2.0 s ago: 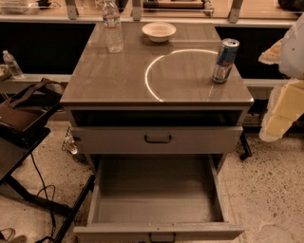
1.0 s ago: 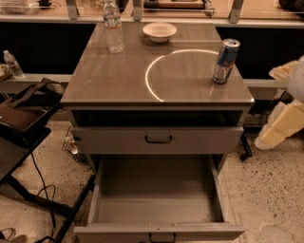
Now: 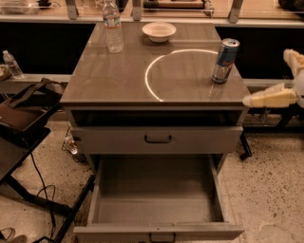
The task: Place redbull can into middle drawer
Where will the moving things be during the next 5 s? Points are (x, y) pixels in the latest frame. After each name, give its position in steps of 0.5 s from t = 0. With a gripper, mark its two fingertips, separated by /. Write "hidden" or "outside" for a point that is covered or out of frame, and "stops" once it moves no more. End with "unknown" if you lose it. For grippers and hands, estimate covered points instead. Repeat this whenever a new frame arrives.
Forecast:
redbull can: (225, 61) (225, 61) (225, 61) (225, 61) (225, 61) (223, 61) (221, 60) (219, 60) (228, 63) (245, 76) (265, 109)
robot gripper: (245, 101)/(287, 52) (238, 94)/(282, 47) (228, 84)/(270, 43) (218, 70)/(257, 38) (207, 64)/(243, 36) (202, 55)/(224, 38) (203, 52)/(218, 39) (201, 53)/(215, 40) (208, 56)/(222, 42) (222, 71)/(235, 55) (241, 108)/(251, 88)

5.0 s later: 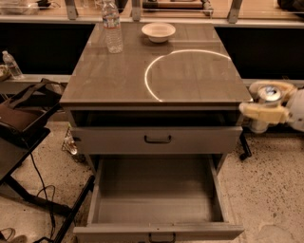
redbull can: (265, 109) (251, 130) (247, 138) (222, 167) (190, 188) (159, 197) (156, 194) (149, 189) (141, 184) (138, 184) (135, 185)
robot gripper: (241, 108)/(251, 88) (231, 131)/(238, 112) (228, 139)/(234, 120) (204, 174)/(208, 151) (175, 199)/(176, 176) (145, 206)/(147, 185) (142, 202)/(143, 183) (136, 197)/(137, 179) (129, 193)/(130, 175) (126, 193)/(127, 176) (123, 193)/(124, 178)

